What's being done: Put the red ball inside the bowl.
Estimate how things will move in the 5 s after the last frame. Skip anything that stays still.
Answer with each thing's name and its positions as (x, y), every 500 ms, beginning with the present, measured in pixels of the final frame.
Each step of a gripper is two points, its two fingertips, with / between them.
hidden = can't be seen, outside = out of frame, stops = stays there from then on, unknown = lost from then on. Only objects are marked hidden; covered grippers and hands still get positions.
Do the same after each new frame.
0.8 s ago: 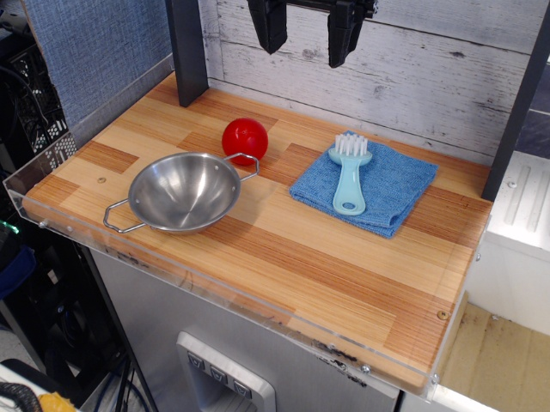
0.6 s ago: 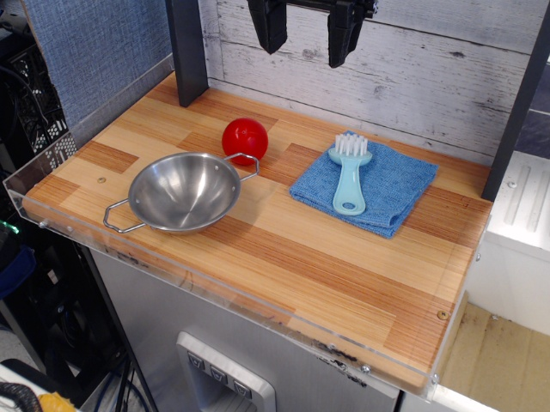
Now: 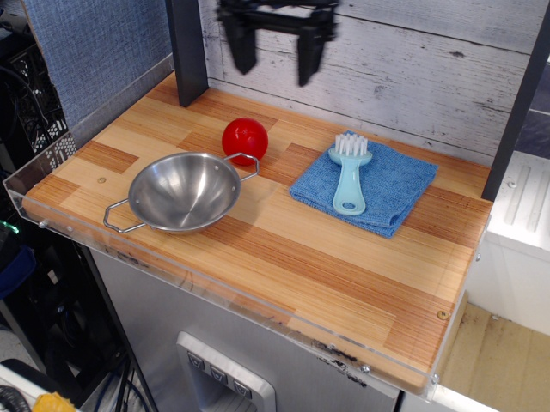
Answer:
red ball: (245, 142) (245, 142) (245, 142) (237, 140) (229, 137) (229, 135) (227, 130) (221, 128) (214, 157) (207, 175) (201, 165)
black robot gripper: (245, 73)/(303, 85) (200, 84)/(253, 96) (205, 105)/(257, 117) (204, 127)/(255, 140) (198, 135)/(249, 148) (200, 133)/(250, 145) (198, 128)/(248, 140) (189, 128)/(242, 141) (182, 156)/(234, 171) (174, 173)/(227, 189) (168, 165)/(220, 181)

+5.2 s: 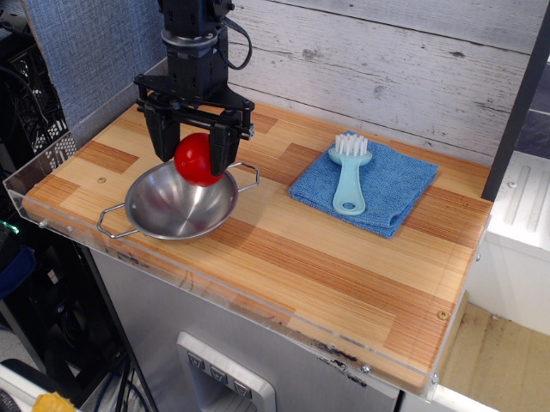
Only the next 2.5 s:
red ball: (199, 160) (187, 163) (186, 181) (188, 207) (184, 197) (183, 192)
black robot gripper: (165, 161)/(217, 175) (153, 165)/(206, 179) (149, 169)/(204, 183) (147, 158)/(204, 173) (150, 97)/(211, 110) (161, 79)/(219, 93)

